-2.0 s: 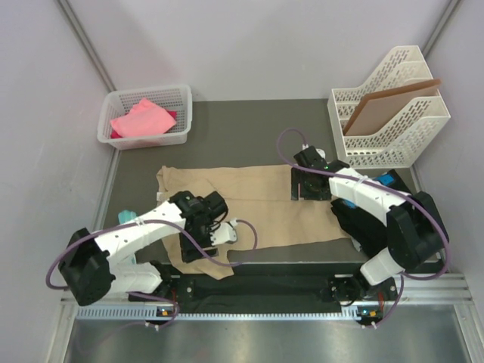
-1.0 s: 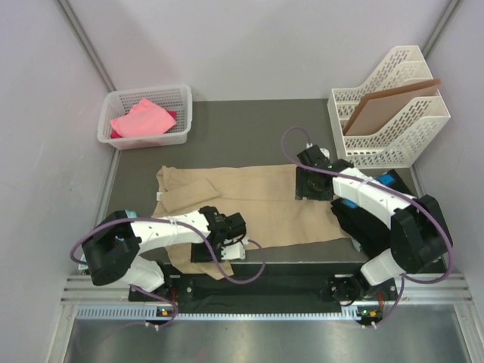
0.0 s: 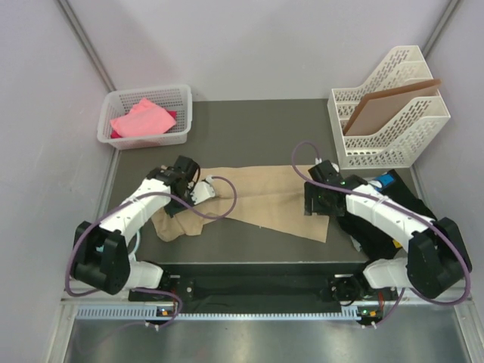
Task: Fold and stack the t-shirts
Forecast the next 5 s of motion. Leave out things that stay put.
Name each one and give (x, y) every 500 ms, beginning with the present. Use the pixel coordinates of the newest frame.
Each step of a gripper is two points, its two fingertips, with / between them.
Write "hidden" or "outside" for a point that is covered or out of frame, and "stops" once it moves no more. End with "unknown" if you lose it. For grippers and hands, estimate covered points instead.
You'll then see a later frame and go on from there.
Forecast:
robot's left gripper: (170, 211)/(170, 211) (171, 212)/(171, 212) (171, 211)/(171, 211) (170, 213)/(170, 213) (170, 212)/(170, 212) (169, 212)/(169, 212) (169, 213)/(169, 213) (167, 214)/(167, 214) (167, 215)/(167, 215) (169, 223)/(169, 223) (166, 232)/(166, 232)
robot's right gripper: (309, 213)/(328, 213) (301, 240)/(320, 241) (305, 238)/(323, 241) (316, 235)/(320, 236) (316, 233)/(327, 236) (314, 238)/(333, 245) (316, 239)/(326, 243) (316, 237)/(317, 237) (319, 236)/(319, 236) (328, 242)/(328, 242) (332, 242)/(332, 242)

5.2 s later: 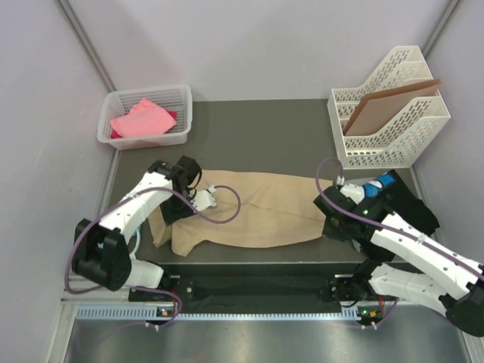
tan t-shirt: (238, 209) (238, 200) stops
robot's left gripper: (169, 225)/(169, 225) (179, 196)/(179, 197) (166, 178)/(172, 186) (179, 220)/(183, 230) (184, 217)/(186, 224) (187, 203)/(187, 203) (175, 210)/(175, 210) (175, 204)/(175, 204) (183, 161)/(190, 175) (172, 204)/(180, 218) (178, 216)/(185, 225)
robot's right gripper: (329, 233)/(329, 233) (329, 199)/(329, 199) (324, 193)/(324, 193) stops

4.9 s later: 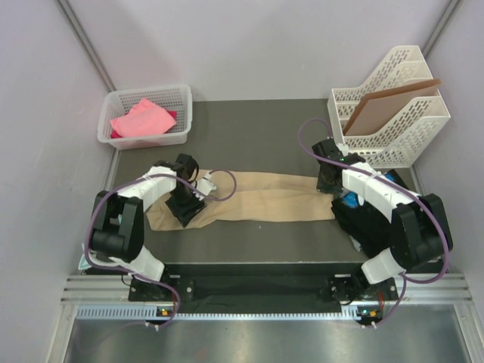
robot's left gripper: (178, 216)/(185, 226) (175, 212)/(183, 219) (179, 209)/(186, 214) (176, 215)/(183, 219) (180, 213)/(186, 215) (181, 213)/(186, 215) (184, 215)/(184, 215) (172, 173)/(172, 173) (170, 178)/(170, 178) (159, 164)/(162, 166) (149, 153)/(165, 163)
robot's right gripper: (327, 191)/(327, 191) (327, 191)/(327, 191) (327, 192)/(327, 192) (328, 192)/(328, 192) (328, 192)/(328, 192) (328, 192)/(328, 192) (328, 192)/(328, 192) (329, 189)/(329, 189) (330, 190)/(330, 190) (328, 190)/(331, 191) (316, 165)/(339, 169)

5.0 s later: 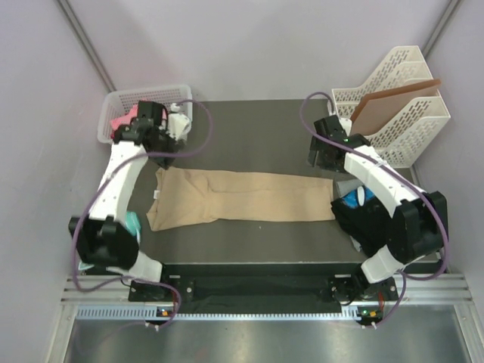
tan t-shirt: (238, 197) (238, 197) (238, 197) (235, 198) (230, 198) (225, 198) (224, 198) (227, 199) (236, 200) (238, 199) (225, 199)
robot's left gripper: (153, 153)/(169, 165) (180, 193)/(192, 203) (168, 204)/(179, 212) (156, 204)/(168, 211) (142, 205)/(154, 211) (141, 204)/(153, 211) (140, 204)/(153, 211) (139, 204)/(151, 211) (154, 188)/(167, 199) (162, 189)/(175, 201) (156, 200)/(170, 212)
robot's right gripper: (315, 164)/(338, 169) (303, 196)/(322, 199) (294, 197)/(311, 201) (292, 194)/(309, 198) (291, 194)/(310, 198) (303, 195)/(323, 199) (302, 198)/(315, 201) (300, 196)/(300, 196) (327, 198)/(327, 198) (323, 190)/(323, 190) (284, 185)/(284, 185)

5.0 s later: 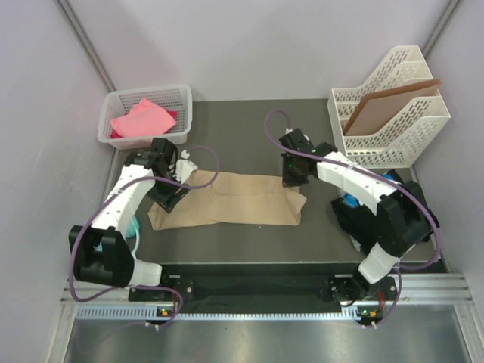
tan t-shirt: (225, 199) (219, 199) (216, 198) stops
robot's left gripper: (157, 200)/(170, 212) (152, 209)/(166, 221) (151, 211)/(165, 223) (151, 211)/(164, 222) (150, 211)/(164, 222) (150, 211)/(165, 222) (145, 208)/(161, 217) (140, 178)/(159, 185) (136, 182)/(154, 186) (136, 191)/(154, 195) (136, 191)/(155, 196)
robot's right gripper: (286, 185)/(286, 185) (258, 184)/(258, 184) (241, 189)/(241, 189) (231, 195)/(232, 195) (211, 192)/(234, 189) (195, 196)/(217, 192) (206, 194)/(227, 189) (214, 187)/(232, 186) (212, 186)/(228, 187) (212, 185)/(227, 186) (266, 176)/(282, 179)

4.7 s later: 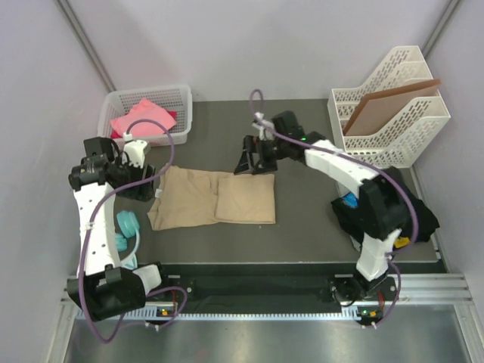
tan t-shirt: (213, 197) (213, 197) (213, 197) (213, 197) (227, 197) (260, 193) (271, 189) (260, 190) (252, 192) (250, 194) (250, 195)
robot's left gripper: (136, 191)/(154, 195) (137, 193)/(156, 198) (137, 194)/(156, 199) (134, 192)/(154, 198) (133, 193)/(152, 199) (134, 193)/(154, 199) (133, 193)/(153, 199) (132, 193)/(152, 200) (131, 198)/(151, 206) (130, 201)/(150, 209) (130, 204)/(150, 212)
robot's right gripper: (235, 173)/(252, 173) (271, 195)/(286, 199) (264, 193)/(274, 199) (263, 200)/(266, 202) (277, 199)/(277, 199) (319, 184)/(320, 184) (323, 169)/(323, 169) (278, 165)/(278, 165) (248, 175)/(248, 175) (231, 191)/(231, 191) (206, 207)/(229, 203)

